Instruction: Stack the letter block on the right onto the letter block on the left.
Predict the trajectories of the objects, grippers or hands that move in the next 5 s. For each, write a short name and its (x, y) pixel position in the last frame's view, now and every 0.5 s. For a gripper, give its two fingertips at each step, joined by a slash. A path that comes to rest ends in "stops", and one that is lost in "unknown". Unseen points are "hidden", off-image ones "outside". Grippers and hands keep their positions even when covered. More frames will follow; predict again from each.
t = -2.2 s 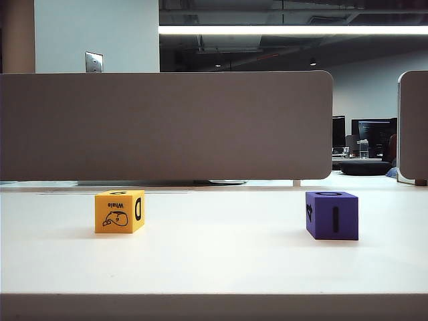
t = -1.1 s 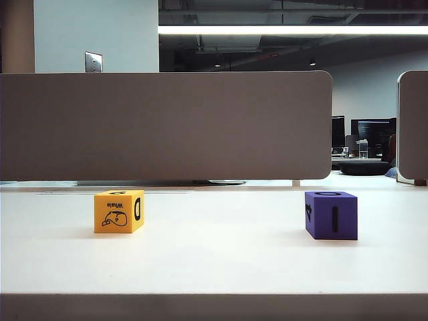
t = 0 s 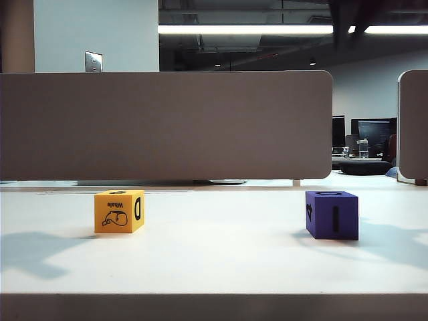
purple number block: (332, 215) (332, 215) (332, 215) (302, 185) (249, 129) (191, 76) (166, 109) (141, 142) (122, 167) (124, 169) (126, 174)
black robot gripper: (336, 50)/(351, 49) (312, 133)/(363, 130) (300, 196)/(364, 191) (273, 187)/(331, 182) (226, 128)/(274, 125) (174, 71)/(211, 69) (149, 108)/(184, 103) (124, 145)/(158, 137) (106, 173)/(139, 162) (107, 175)/(143, 166) (105, 151)/(148, 152)

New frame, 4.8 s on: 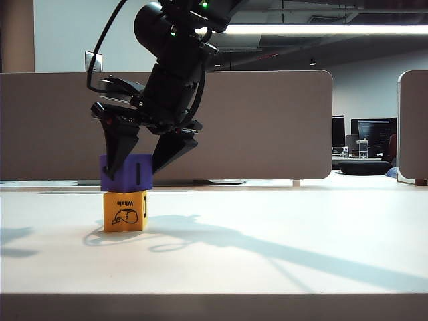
black robot gripper: (110, 178)/(150, 175) (100, 122)/(145, 128) (121, 3)/(162, 26) outside outside outside outside outside outside outside outside

